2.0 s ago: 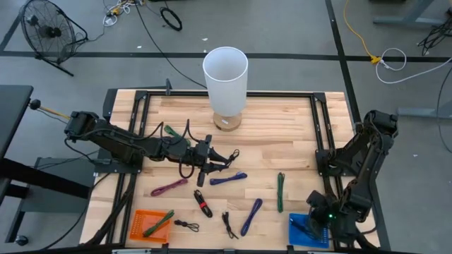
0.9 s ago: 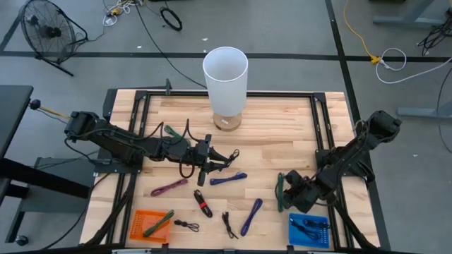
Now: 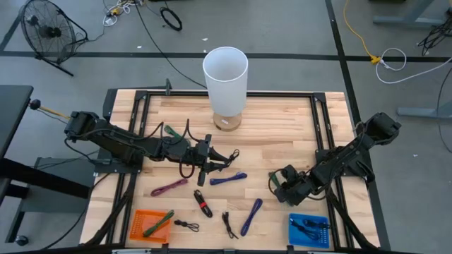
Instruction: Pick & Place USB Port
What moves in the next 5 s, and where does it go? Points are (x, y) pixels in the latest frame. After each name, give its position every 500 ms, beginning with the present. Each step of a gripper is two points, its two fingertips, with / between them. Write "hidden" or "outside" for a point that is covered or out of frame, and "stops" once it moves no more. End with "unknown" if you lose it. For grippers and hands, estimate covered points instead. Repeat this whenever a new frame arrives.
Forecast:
green coiled cable: (281, 189) (278, 178) (255, 161) (239, 157) (231, 157) (229, 158) (228, 159) (227, 159) (228, 159) (230, 161) (230, 163)
robot's right gripper: (281, 188)/(282, 187) (279, 177)/(279, 177) (256, 157)/(256, 157) (237, 159)/(237, 159) (231, 160)/(231, 160) (230, 160)/(230, 160) (230, 160)/(230, 158) (229, 159)/(229, 159) (229, 159)/(229, 159) (232, 163)/(232, 163) (232, 163)/(232, 163)

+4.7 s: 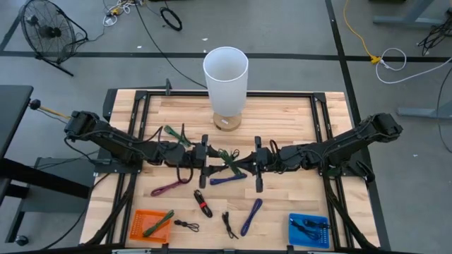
green coiled cable: (230, 163) (230, 163) (221, 171) (198, 189) (155, 215) (149, 216) (149, 218) (150, 220) (151, 222) stops
robot's left gripper: (229, 158)/(229, 167) (230, 155)/(230, 161) (229, 160)/(229, 161) (200, 185)/(200, 186) (159, 210)/(159, 211) (152, 213)/(152, 214) (151, 215)/(151, 216) (153, 216)/(153, 217) (152, 217)/(152, 218) (154, 219)/(154, 222) (154, 222)/(154, 225)
robot's right gripper: (233, 164)/(233, 164) (232, 164)/(232, 164) (233, 165)/(233, 164) (233, 166)/(233, 162) (232, 159)/(233, 155) stops

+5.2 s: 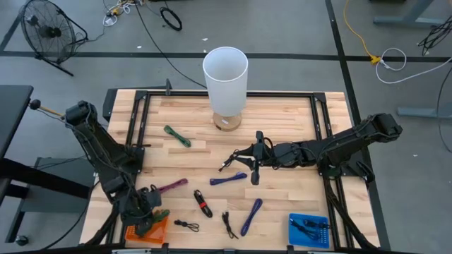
green coiled cable: (177, 136) (177, 136) (177, 136) (177, 136) (177, 136) (177, 137) (177, 137) (173, 145) (167, 156) (161, 167) (151, 192)
robot's left gripper: (153, 220)/(153, 223) (154, 219)/(154, 225) (164, 184)/(166, 188) (172, 148)/(173, 153) (180, 137)/(180, 142) (180, 136)/(180, 141) (182, 138)/(181, 142) (182, 137)/(182, 141) (180, 140)/(180, 140) (170, 160)/(170, 160) (158, 195)/(158, 195)

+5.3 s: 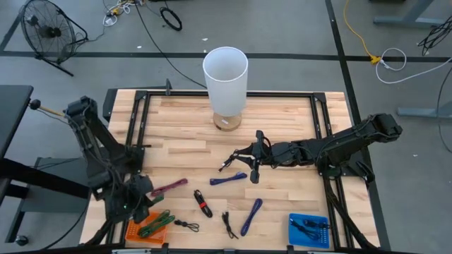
green coiled cable: (148, 207) (150, 214) (150, 217) (150, 220) stops
maroon coiled cable: (169, 187) (169, 187) (169, 187) (169, 187) (169, 187) (169, 187) (169, 187) (169, 187) (168, 186) (164, 186) (151, 202)
robot's left gripper: (153, 205)/(153, 205) (154, 216)/(154, 216) (152, 218)/(152, 219) (152, 218)/(153, 222) (160, 189)/(161, 190) (164, 179)/(165, 181) (173, 177)/(176, 183) (171, 181)/(173, 187) (171, 185)/(171, 186) (166, 177)/(166, 178) (151, 205)/(152, 206)

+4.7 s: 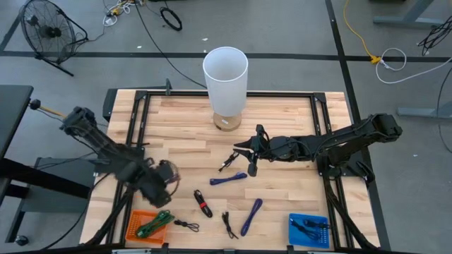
maroon coiled cable: (162, 186) (144, 212) (144, 218) stops
robot's left gripper: (165, 185)/(165, 186) (147, 210)/(147, 211) (146, 217)/(146, 218) (146, 218)/(148, 221) (153, 202)/(154, 205) (188, 174)/(190, 177) (219, 157)/(220, 159) (225, 158)/(227, 162) (229, 160)/(232, 166) (229, 166)/(230, 169) (220, 165)/(220, 166)

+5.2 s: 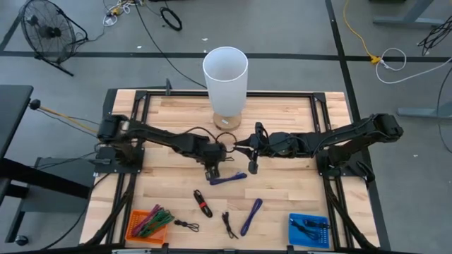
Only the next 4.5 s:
robot's left gripper: (216, 162)/(217, 163) (210, 150)/(211, 151) (218, 155)/(218, 157) (221, 156)/(221, 157) (223, 159)/(223, 160) (223, 153)/(223, 155) (221, 151)/(221, 152) stops
robot's right gripper: (234, 148)/(234, 144) (233, 148)/(234, 145) (231, 151)/(232, 147) (230, 156)/(230, 152) (225, 156)/(225, 148) (226, 154)/(226, 145) (228, 155)/(229, 145) (225, 150)/(226, 139) (223, 151)/(223, 141) (223, 144)/(223, 144)

